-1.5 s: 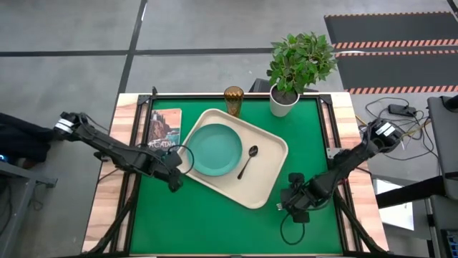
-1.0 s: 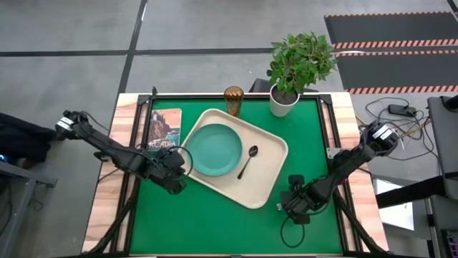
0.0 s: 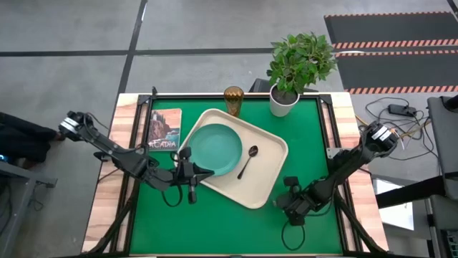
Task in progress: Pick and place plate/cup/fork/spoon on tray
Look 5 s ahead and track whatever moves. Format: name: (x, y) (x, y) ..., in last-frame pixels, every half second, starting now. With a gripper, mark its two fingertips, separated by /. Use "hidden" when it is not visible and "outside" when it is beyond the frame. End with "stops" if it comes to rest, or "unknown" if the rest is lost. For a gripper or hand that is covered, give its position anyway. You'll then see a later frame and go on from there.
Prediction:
fork with orange handle: (288, 201) (275, 194) (261, 186) (248, 178) (247, 178) (246, 179) (239, 187) (234, 201) (228, 218) (225, 225) (225, 227)
robot's left gripper: (214, 173)/(214, 173) (225, 179)/(225, 179) (234, 178)/(236, 188) (244, 176)/(245, 189) (249, 175)/(250, 178) (248, 177)/(248, 177) (246, 178)/(246, 178) (246, 175)/(246, 175) (242, 181)/(242, 181) (214, 215)/(214, 215) (224, 219)/(221, 228)
robot's right gripper: (282, 204)/(282, 203) (260, 186)/(260, 186) (246, 180)/(246, 180) (240, 174)/(240, 173) (240, 172)/(240, 172) (240, 174)/(241, 168) (240, 180)/(242, 170) (249, 187)/(250, 178) (243, 194)/(244, 185) (251, 203)/(251, 195) (255, 205)/(255, 199)

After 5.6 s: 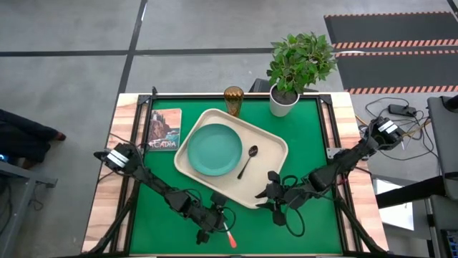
fork with orange handle: (225, 227) (228, 223) (231, 218) (237, 208) (238, 203) (238, 201) (238, 197) (245, 184) (249, 170) (253, 161) (249, 171)
robot's left gripper: (226, 221)/(223, 227) (222, 222)/(222, 222) (226, 214)/(226, 214) (232, 204)/(232, 204) (234, 198)/(234, 198) (235, 196)/(235, 196) (236, 188)/(234, 190) (237, 183)/(235, 188) (234, 175)/(234, 182) (230, 175)/(231, 183) (235, 164)/(237, 175)
robot's right gripper: (256, 205)/(255, 199) (256, 205)/(256, 199) (264, 204)/(263, 198) (257, 207)/(257, 198) (242, 208)/(242, 198) (237, 208)/(237, 203) (238, 201)/(238, 201) (245, 185)/(245, 185) (252, 171)/(252, 171) (254, 166)/(254, 166) (246, 172)/(246, 172)

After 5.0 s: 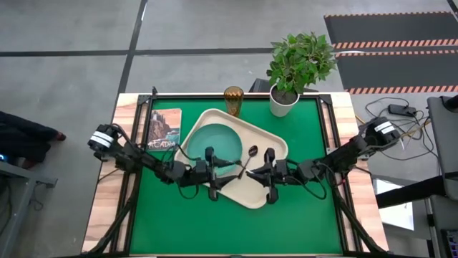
robot's left gripper: (235, 164)/(237, 175) (245, 161)/(246, 171) (247, 165)/(248, 166) (249, 166)/(249, 166) (246, 167)/(246, 167) (245, 168)/(245, 168) (246, 169)/(246, 169) (246, 174)/(246, 174) (252, 170)/(252, 170) (254, 176)/(254, 176) (254, 176)/(254, 176)
robot's right gripper: (246, 172)/(246, 172) (245, 172)/(245, 172) (245, 171)/(245, 171) (245, 174)/(245, 169) (251, 175)/(252, 165) (266, 174)/(266, 164) (269, 175)/(269, 164) (263, 175)/(263, 164) (257, 177)/(257, 166) stops

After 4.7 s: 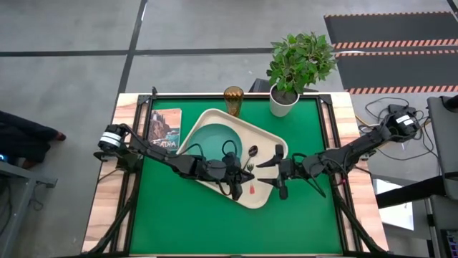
fork with orange handle: (251, 178) (251, 178) (251, 178) (250, 178) (250, 178) (250, 179) (250, 175) (250, 169) (252, 169) (254, 170) (254, 175)
robot's left gripper: (254, 176)/(254, 176) (254, 176)/(254, 176) (254, 176)/(254, 176) (254, 177)/(254, 177) (254, 177)/(254, 177) (254, 175)/(254, 176) (246, 165)/(247, 175) (238, 156)/(239, 167) (228, 152)/(230, 164) (225, 147)/(228, 158) (225, 147)/(228, 159)
robot's right gripper: (257, 178)/(256, 167) (256, 177)/(256, 166) (249, 176)/(250, 165) (246, 174)/(246, 171) (247, 172)/(247, 172) (247, 168)/(247, 168) (248, 162)/(248, 162) (250, 151)/(250, 151) (258, 151)/(258, 151) (257, 155)/(257, 155) (257, 155)/(258, 154)

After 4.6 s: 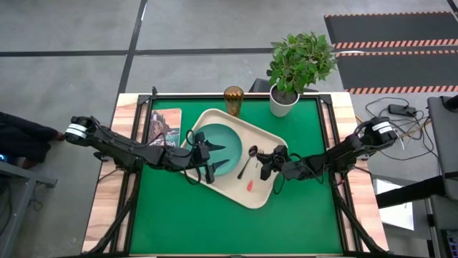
fork with orange handle: (255, 171) (253, 176) (252, 181) (251, 183) (251, 183) (251, 183) (252, 180) (253, 175) (255, 170) stops
robot's left gripper: (225, 147)/(228, 158) (225, 147)/(228, 159) (225, 151)/(228, 162) (226, 158)/(228, 170) (226, 152)/(228, 164) stops
robot's right gripper: (256, 155)/(256, 155) (256, 155)/(258, 154) (258, 156)/(262, 153) (257, 168)/(258, 167) (258, 171)/(258, 171) (259, 169)/(259, 168) (257, 164)/(257, 164) (260, 158)/(260, 158) (263, 151)/(263, 151) (249, 164)/(249, 164) (247, 173)/(247, 173)

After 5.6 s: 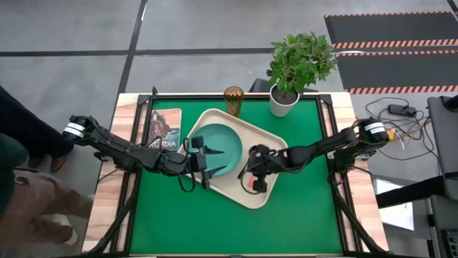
amber cup: (234, 101) (234, 101) (234, 101) hidden hidden hidden hidden hidden hidden hidden (248, 132)
robot's left gripper: (224, 153)/(226, 165) (212, 137)/(216, 149) (204, 137)/(208, 149) (204, 137)/(208, 149) (204, 137)/(208, 149) (204, 137)/(208, 149) (204, 137)/(208, 149) (204, 137)/(208, 149) (204, 137)/(208, 149) (204, 137)/(208, 149) (211, 151)/(213, 162)
robot's right gripper: (247, 170)/(247, 170) (235, 142)/(235, 141) (228, 107)/(228, 107) (233, 104)/(233, 99) (234, 106)/(235, 100) (235, 106)/(235, 106) (248, 122)/(248, 122) (252, 132)/(252, 132) (249, 135)/(249, 135) (247, 135)/(248, 130) (245, 160)/(244, 153)

